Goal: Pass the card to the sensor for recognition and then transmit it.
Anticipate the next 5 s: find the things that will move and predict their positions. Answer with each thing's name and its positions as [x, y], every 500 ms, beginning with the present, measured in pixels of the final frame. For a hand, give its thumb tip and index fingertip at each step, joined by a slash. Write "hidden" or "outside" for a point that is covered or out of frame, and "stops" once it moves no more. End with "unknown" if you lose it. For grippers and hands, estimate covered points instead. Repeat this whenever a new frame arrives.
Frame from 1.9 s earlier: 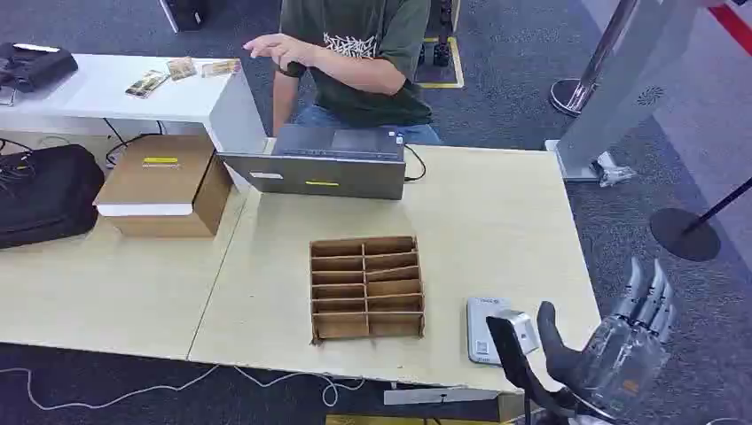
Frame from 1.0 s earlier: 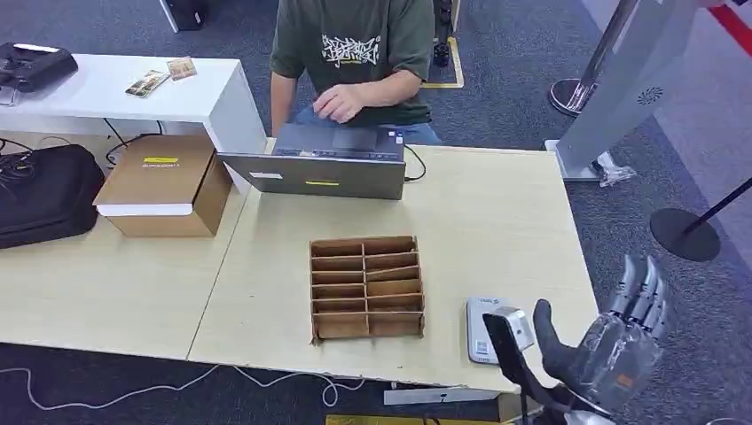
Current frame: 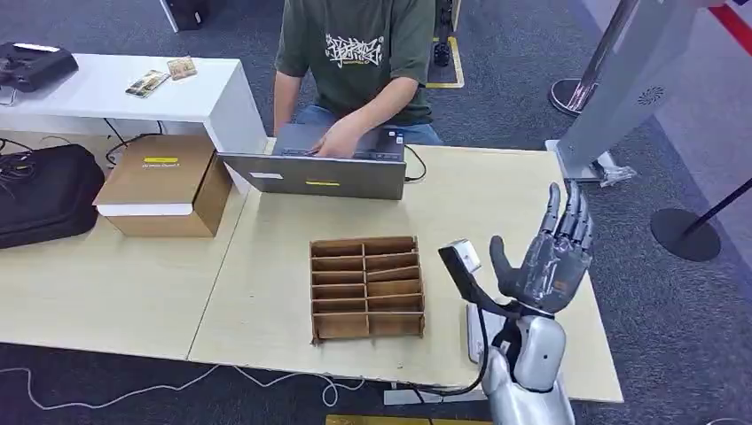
yellow printed card: [321, 151] [388, 107] [479, 126] hidden hidden hidden hidden hidden [446, 154] [478, 157] [514, 180]
robot hand: [496, 236]/[553, 184] [526, 264]/[591, 214] [489, 194]/[515, 128] [439, 169]/[424, 125] [426, 160]/[405, 118] [425, 160]/[404, 122] [430, 157]/[416, 129] [434, 153]/[429, 136] [445, 151]/[449, 138] [479, 158]/[482, 141] [519, 183]/[521, 166]
human hand on the right: [313, 150]/[316, 158] [402, 106]/[394, 112] [468, 120]/[457, 127] [445, 132]/[436, 140] [433, 127]/[426, 138] [430, 130]/[423, 140] [426, 132]/[422, 143] [421, 134]/[422, 145] [417, 145]/[423, 156] [417, 159]/[423, 170] [417, 160]/[422, 170]

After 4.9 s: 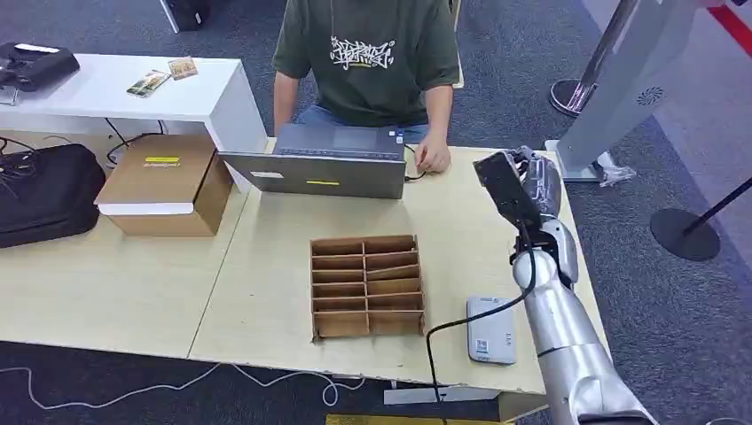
yellow printed card: [512, 168] [521, 227] [528, 265] [528, 295] [523, 306] [517, 317] [507, 327] [496, 336] [493, 339] [499, 330] [504, 322]
robot hand: [516, 171]/[517, 155] [532, 228]/[537, 212] [541, 267]/[544, 252] [541, 295]/[545, 282] [537, 306]/[542, 294] [531, 318]/[537, 305] [521, 328]/[528, 314] [510, 335]/[517, 320] [507, 338]/[514, 322] [513, 330]/[519, 314] [518, 322]/[525, 306]

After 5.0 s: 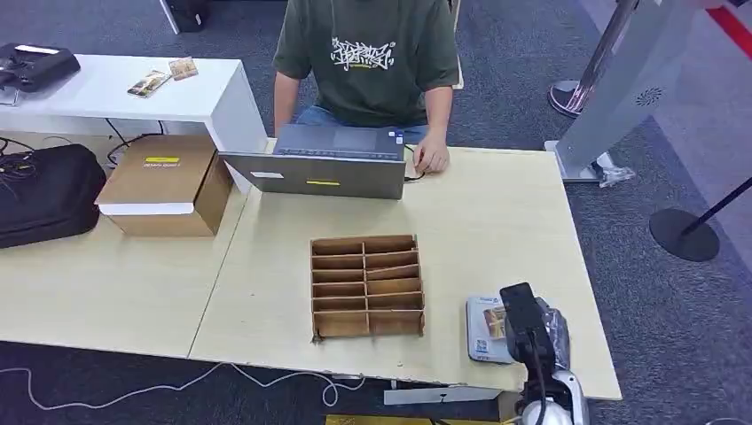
yellow printed card: [504, 322] [575, 309] [632, 298] [637, 295] [649, 296] [632, 281] [618, 228] hidden hidden hidden hidden
robot hand: [518, 322]/[525, 306] [581, 306]/[594, 295] [631, 295]/[647, 288] [630, 300]/[645, 294] [643, 301]/[659, 296] [627, 286]/[643, 282] [615, 233]/[630, 226] [466, 140]/[477, 129] [445, 136]/[447, 123] [437, 129]/[437, 116] [436, 130]/[434, 117]
human hand on the right: [416, 161]/[419, 171] [415, 161]/[419, 171] [415, 161]/[420, 171] [416, 161]/[421, 171] [416, 161]/[421, 171] [416, 161]/[421, 171] [417, 161]/[421, 171] [422, 158]/[427, 170] [448, 119]/[448, 131] [438, 115]/[438, 128] [429, 116]/[427, 128]

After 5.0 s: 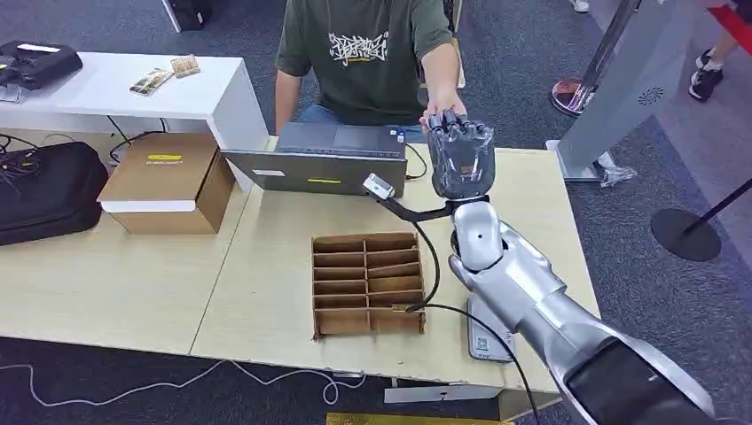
yellow printed card: hidden hidden hidden [363, 73] [313, 75] [250, 78] [213, 80] stops
robot hand: [436, 130]/[434, 117] [433, 131]/[430, 118] [433, 134]/[430, 110] [432, 151]/[431, 92] [456, 151]/[462, 84] [488, 147]/[500, 79] [523, 159]/[546, 92] [564, 195]/[605, 132] [585, 235]/[627, 166] [558, 260]/[599, 189] [495, 302]/[515, 230]
human hand on the right: [429, 116]/[427, 128] [425, 116]/[423, 129] [423, 115]/[422, 128] [383, 82]/[373, 87] [333, 69]/[326, 77] [283, 63]/[283, 79] [292, 80]/[297, 99] [391, 135]/[396, 148] [410, 146]/[415, 157] stops

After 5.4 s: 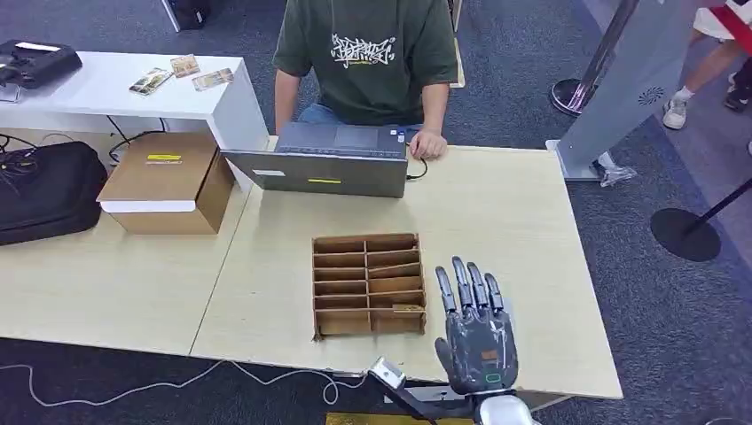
robot hand: [441, 339]/[439, 268] [412, 336]/[407, 268] [397, 333]/[388, 264] [398, 333]/[385, 267] [403, 332]/[389, 270] [408, 330]/[394, 272] [413, 328]/[400, 274] [416, 325]/[404, 278] [417, 320]/[407, 286] [417, 314]/[410, 294] [418, 309]/[412, 295]

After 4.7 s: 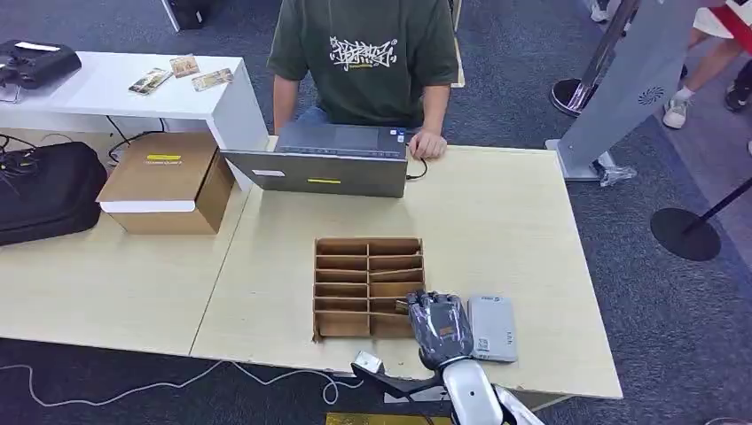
yellow printed card: [412, 306] [415, 301] [445, 267] [538, 265] [596, 259] [595, 218] [547, 151] [493, 111] [448, 89] [426, 87] [377, 65]
robot hand: [417, 312]/[411, 297] [418, 308]/[412, 294] [451, 271]/[455, 256] [546, 275]/[563, 267] [604, 274]/[628, 268] [602, 233]/[626, 228] [554, 162]/[574, 155] [497, 120]/[513, 108] [452, 97]/[465, 81] [440, 104]/[452, 77] [429, 123]/[449, 53]
human hand on the right: [411, 146]/[416, 157] [411, 146]/[416, 157] [412, 146]/[417, 157] [441, 136]/[435, 145] [441, 151]/[434, 159] [435, 162]/[430, 170] [447, 141]/[437, 149] [449, 114]/[441, 122] [440, 97]/[433, 106] [422, 92]/[414, 100] [384, 76]/[374, 81]

